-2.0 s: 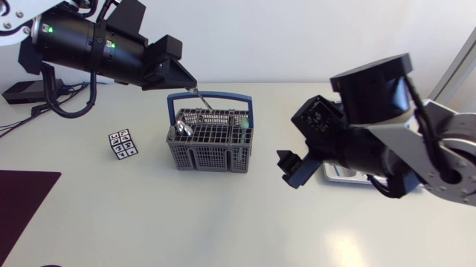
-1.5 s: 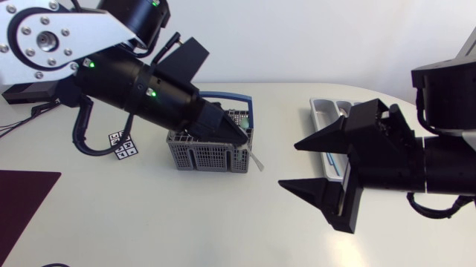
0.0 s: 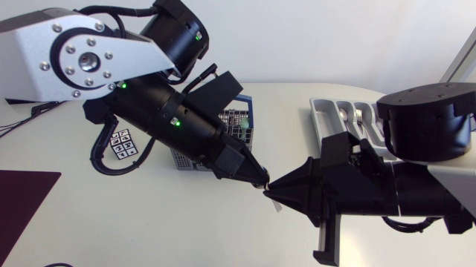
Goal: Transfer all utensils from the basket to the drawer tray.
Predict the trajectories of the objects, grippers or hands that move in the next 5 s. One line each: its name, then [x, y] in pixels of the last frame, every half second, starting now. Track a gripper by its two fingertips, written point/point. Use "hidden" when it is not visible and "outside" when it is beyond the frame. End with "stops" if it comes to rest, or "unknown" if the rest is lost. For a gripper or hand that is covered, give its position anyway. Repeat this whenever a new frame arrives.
small metal spoon: [270, 191] [292, 178] [323, 166] [385, 156] [400, 160] [397, 168] [391, 175] [391, 175] hidden hidden hidden
robot's left gripper: [267, 183]/[268, 184] [260, 178]/[272, 187] [235, 119]/[257, 125] [232, 120]/[255, 127] [232, 128]/[255, 137] [231, 133]/[253, 143] [230, 125]/[252, 135] [238, 120]/[256, 134] [234, 120]/[248, 136] [242, 117]/[252, 129] [248, 119]/[253, 125]
robot's right gripper: [263, 196]/[264, 192] [264, 195]/[264, 194] [324, 167]/[324, 167] [392, 157]/[392, 157] [401, 168]/[401, 168] [397, 175]/[406, 167] [389, 186]/[413, 162] [357, 179]/[381, 153] [338, 180]/[361, 154] [334, 183]/[356, 158] [333, 184]/[355, 160]

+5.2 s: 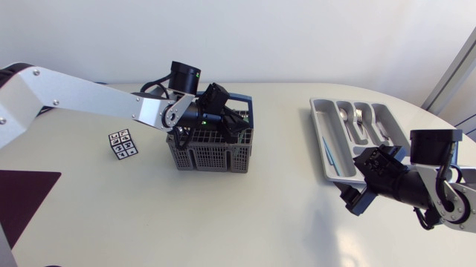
gray cutlery basket with blue handle: [210, 136] [210, 136] [206, 137] [202, 138] [199, 140] [198, 142] [195, 140] [193, 138] [194, 137] stops
green plastic spoon: [243, 134] [243, 134] [239, 135] [234, 135] [231, 136] [229, 133] [227, 136] [225, 138] [226, 136] [228, 133] [228, 133]
robot's left gripper: [248, 119]/[252, 124] [250, 119]/[250, 119] [241, 120]/[241, 120] [238, 114]/[238, 114] [235, 116]/[236, 116] [234, 119]/[234, 119] [220, 102]/[234, 117] [204, 115]/[222, 130] [216, 108]/[233, 125] [221, 111]/[238, 129] [181, 104]/[203, 126]
robot's right gripper: [333, 186]/[354, 161] [332, 185]/[352, 160] [328, 186]/[348, 161] [325, 188]/[345, 162] [324, 189]/[344, 163] [320, 193]/[339, 166] [306, 173]/[325, 142] [299, 179]/[317, 146] [295, 178]/[312, 146] [293, 177]/[311, 144] [286, 181]/[304, 148]

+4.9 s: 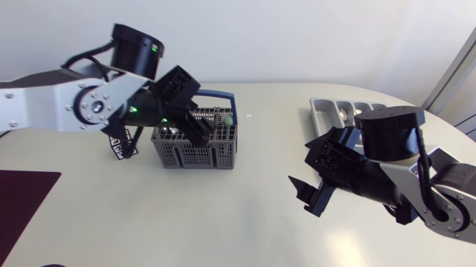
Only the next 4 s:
gray cutlery basket with blue handle: [196, 134] [196, 134] [196, 134] [196, 136] [196, 138] [195, 144] [190, 158] stops
green plastic spoon: [228, 133] [228, 133] [228, 133] [228, 134] [228, 136] [227, 143] [223, 160] [221, 163] [218, 162]
robot's left gripper: [196, 105]/[217, 127] [155, 114]/[178, 131] [160, 117]/[183, 133] [161, 124]/[183, 141] [163, 130]/[185, 148] [161, 126]/[183, 144] [158, 128]/[181, 146] [158, 125]/[180, 143] [166, 122]/[188, 140]
robot's right gripper: [289, 180]/[307, 147] [275, 183]/[293, 148] [254, 148]/[274, 121] [228, 113]/[248, 95] [228, 109]/[234, 103] [227, 125]/[232, 121] [229, 156]/[248, 135] [249, 137]/[266, 124] [228, 139]/[243, 127]

